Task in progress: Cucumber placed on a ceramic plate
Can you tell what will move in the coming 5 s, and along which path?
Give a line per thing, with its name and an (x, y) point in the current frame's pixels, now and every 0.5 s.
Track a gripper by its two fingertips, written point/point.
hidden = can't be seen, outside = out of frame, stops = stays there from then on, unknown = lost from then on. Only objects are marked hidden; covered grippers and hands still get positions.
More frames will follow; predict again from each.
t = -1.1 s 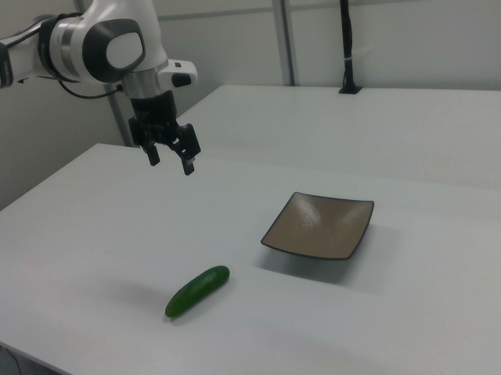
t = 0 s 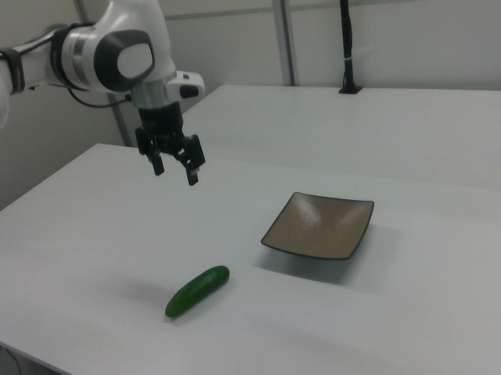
green cucumber: (196, 291) (196, 291) (196, 291) (197, 286) (199, 278) (203, 270) (241, 255) (279, 239) (312, 226) stops
gripper: (194, 184)/(163, 176) (196, 206)/(170, 195) (198, 248)/(177, 233) (201, 291)/(183, 274) (204, 301)/(192, 288) (209, 279)/(200, 270) (238, 212)/(229, 202) (300, 204)/(292, 191) (309, 210)/(295, 184) (303, 208)/(287, 183) (239, 207)/(222, 188)

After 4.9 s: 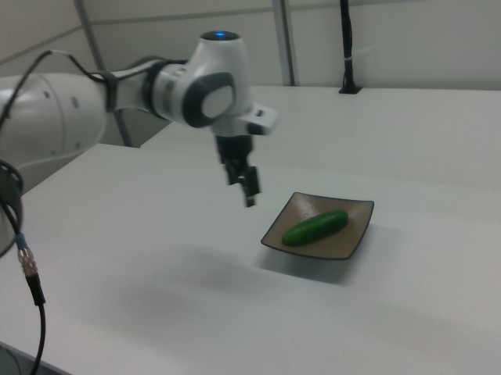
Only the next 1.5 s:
gripper: (249, 206)/(232, 187) (185, 212)/(165, 197) (184, 189)/(154, 181) (200, 179)/(170, 169)

